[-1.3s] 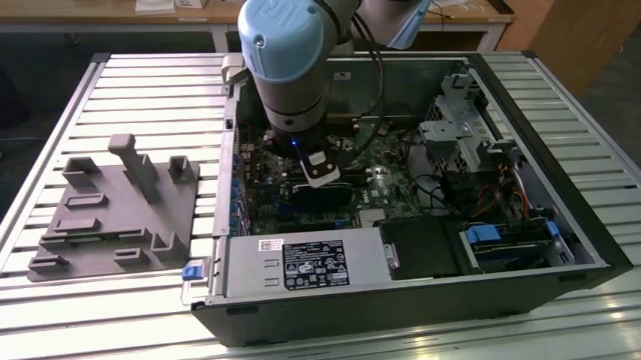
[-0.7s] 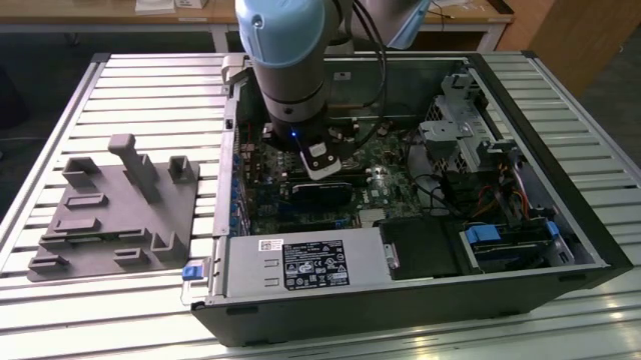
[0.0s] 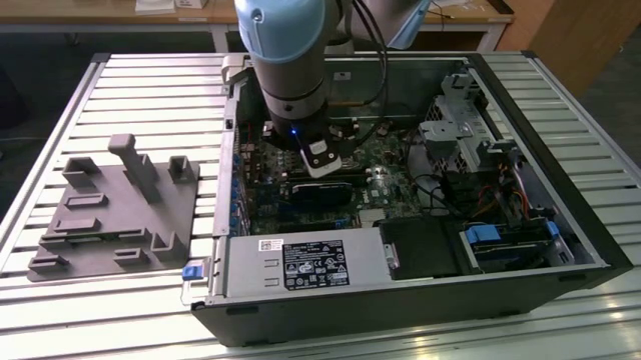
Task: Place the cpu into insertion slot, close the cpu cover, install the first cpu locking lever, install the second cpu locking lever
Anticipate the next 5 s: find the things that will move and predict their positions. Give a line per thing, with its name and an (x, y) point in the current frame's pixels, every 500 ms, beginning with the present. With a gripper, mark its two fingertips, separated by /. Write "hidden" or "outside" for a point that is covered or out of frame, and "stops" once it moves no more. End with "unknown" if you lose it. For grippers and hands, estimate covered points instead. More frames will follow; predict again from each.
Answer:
gripper: (309, 161)/(308, 161) (314, 161)/(314, 161) (323, 161)/(322, 161) (329, 162)/(329, 162) (333, 162)/(333, 162) (335, 159)/(334, 159) (334, 155)/(334, 155) (334, 153)/(334, 153) stops

